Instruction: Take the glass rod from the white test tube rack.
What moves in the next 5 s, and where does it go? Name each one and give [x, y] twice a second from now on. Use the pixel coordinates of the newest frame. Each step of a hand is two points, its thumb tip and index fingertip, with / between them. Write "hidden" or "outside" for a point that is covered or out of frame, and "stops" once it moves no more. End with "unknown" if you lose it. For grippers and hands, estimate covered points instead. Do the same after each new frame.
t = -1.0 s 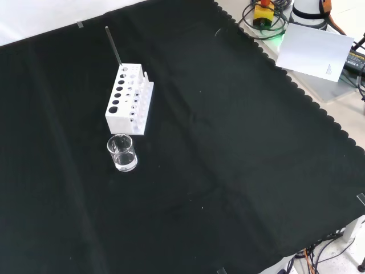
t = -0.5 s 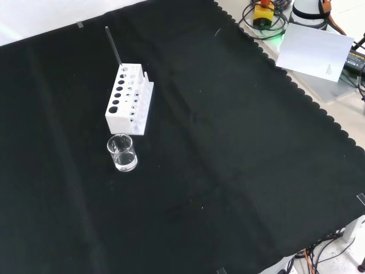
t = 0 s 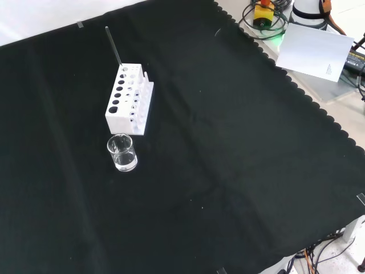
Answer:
white and black robot hand: outside outside outside outside outside outside outside outside [111, 7]/[84, 1] [111, 16]/[86, 10] [113, 22]/[90, 16]

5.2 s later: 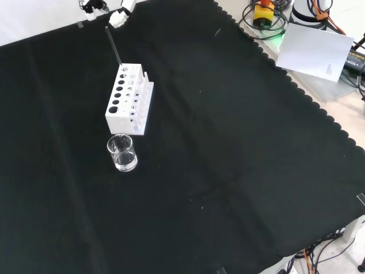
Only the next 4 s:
glass rod: [118, 56] [118, 56] [118, 56] [119, 56] [119, 56] [119, 52] [119, 49] [117, 31] [123, 25]
white and black robot hand: [113, 25]/[92, 18] [116, 31]/[96, 26] [115, 33]/[99, 29] [114, 35]/[102, 32] [113, 37]/[105, 35] [115, 32]/[107, 30] [117, 27]/[109, 25] [120, 8]/[111, 5] [130, 2]/[121, 0]

